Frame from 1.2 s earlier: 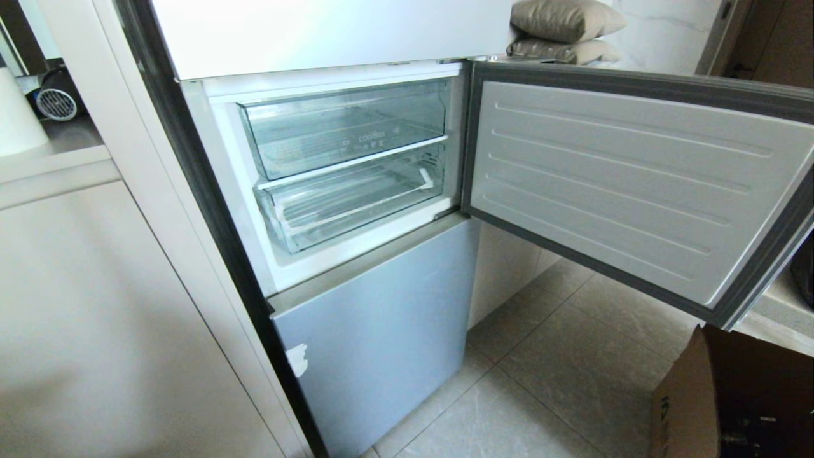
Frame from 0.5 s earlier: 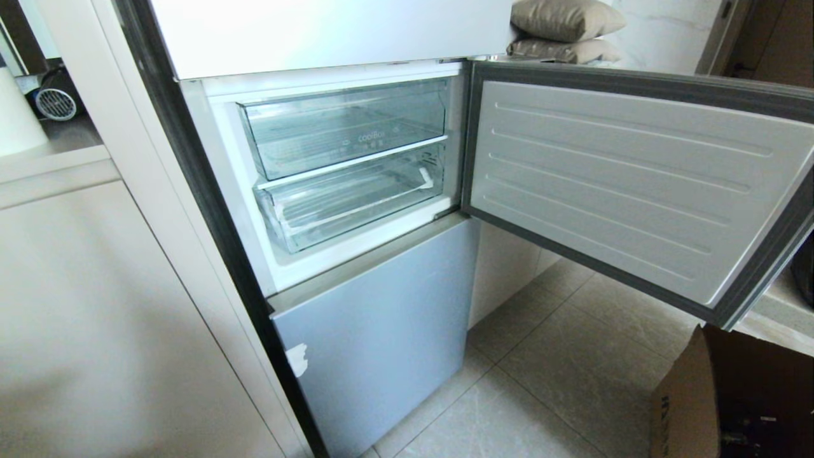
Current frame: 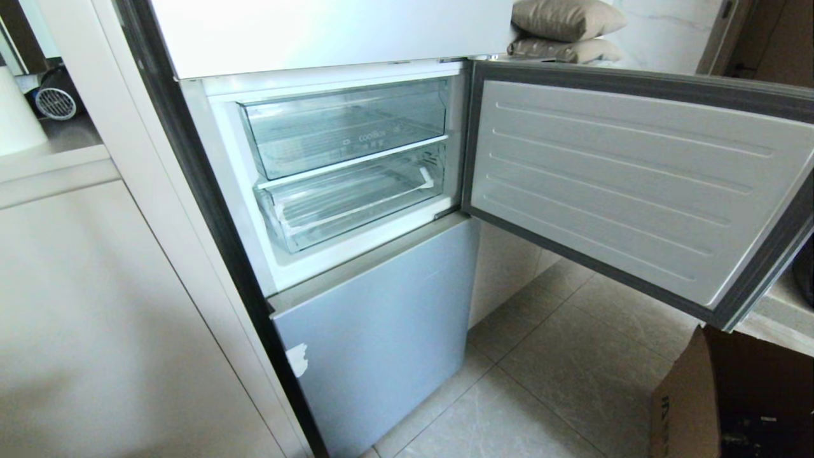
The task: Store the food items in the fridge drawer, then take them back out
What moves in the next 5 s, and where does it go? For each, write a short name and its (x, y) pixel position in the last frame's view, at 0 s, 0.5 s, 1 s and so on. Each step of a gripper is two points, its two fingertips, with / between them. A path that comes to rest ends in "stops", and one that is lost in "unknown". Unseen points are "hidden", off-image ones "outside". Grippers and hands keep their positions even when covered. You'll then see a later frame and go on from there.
silver fridge door: (631, 173) (629, 184) (620, 196) (552, 214) (423, 212) (391, 202) (369, 191) (360, 184) (351, 177) stops
robot's right gripper: (806, 169)/(805, 170) (801, 188)/(800, 189) (781, 208)/(780, 210) (701, 196)/(700, 198) (535, 194)/(536, 195) (455, 187)/(455, 187) (417, 182)/(417, 182) (392, 207)/(392, 206) (401, 215)/(402, 215) (498, 228)/(500, 227) (756, 305)/(757, 305)

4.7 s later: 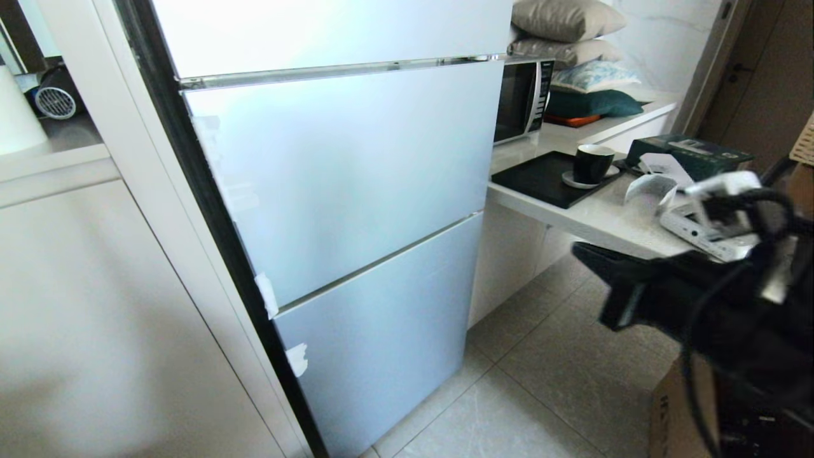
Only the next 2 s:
robot's right gripper: (575, 242)/(577, 241) (808, 377)/(810, 377) outside outside outside

